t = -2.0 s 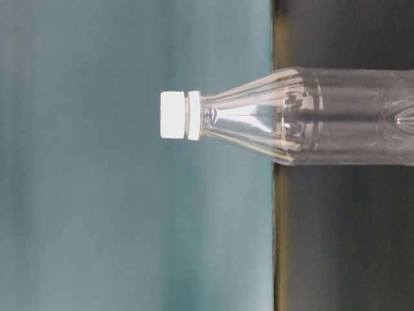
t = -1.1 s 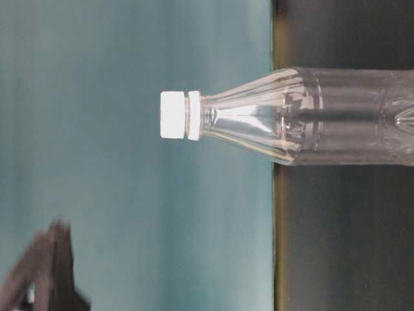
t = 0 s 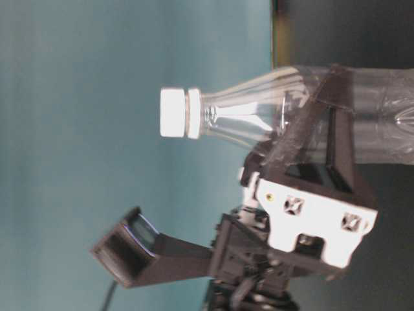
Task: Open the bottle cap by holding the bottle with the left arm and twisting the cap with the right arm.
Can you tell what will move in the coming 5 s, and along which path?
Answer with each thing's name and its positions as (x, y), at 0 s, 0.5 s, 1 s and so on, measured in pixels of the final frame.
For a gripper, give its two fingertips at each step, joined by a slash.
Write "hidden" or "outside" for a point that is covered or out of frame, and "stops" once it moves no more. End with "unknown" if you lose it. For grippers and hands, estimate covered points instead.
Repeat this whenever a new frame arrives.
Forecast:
clear plastic bottle: (304, 115) (303, 135) (303, 149) (304, 163) (304, 174) stops
white bottle cap: (173, 113) (169, 148) (170, 158) (170, 168) (171, 176) stops
left gripper: outside outside outside outside (85, 176)/(125, 121) (122, 178)/(148, 136) (158, 181)/(171, 152) (173, 173)/(176, 165) (174, 163)/(172, 171) (163, 165)/(164, 158) (124, 193)/(144, 139)
right gripper: (343, 66)/(307, 107) (396, 93)/(346, 126) (390, 111)/(345, 135) (385, 130)/(344, 144) (380, 145)/(343, 152) stops

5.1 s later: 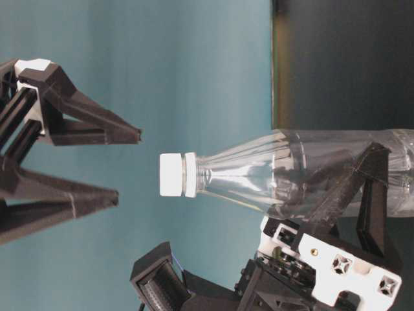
left gripper: (117, 198)/(140, 135) (164, 205)/(174, 139) (179, 192)/(183, 155) (179, 188)/(182, 157) (180, 179)/(179, 166) (180, 167)/(176, 175) (183, 159)/(173, 185) (186, 158)/(173, 185) (201, 146)/(179, 179) (179, 127)/(165, 157) (146, 107)/(145, 130)
right gripper: (382, 145)/(343, 152) (383, 146)/(345, 153) (382, 144)/(344, 152) (382, 144)/(344, 152) (383, 144)/(345, 152) (384, 143)/(345, 151) (383, 143)/(345, 151) (384, 143)/(346, 150) (386, 141)/(348, 149) (389, 141)/(350, 149) (392, 142)/(353, 150)

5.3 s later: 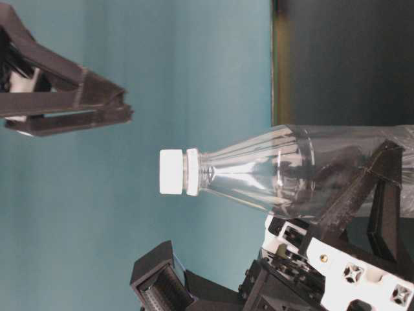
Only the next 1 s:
left gripper: (125, 95)/(132, 113) (110, 70)/(122, 88) (95, 46)/(111, 64)

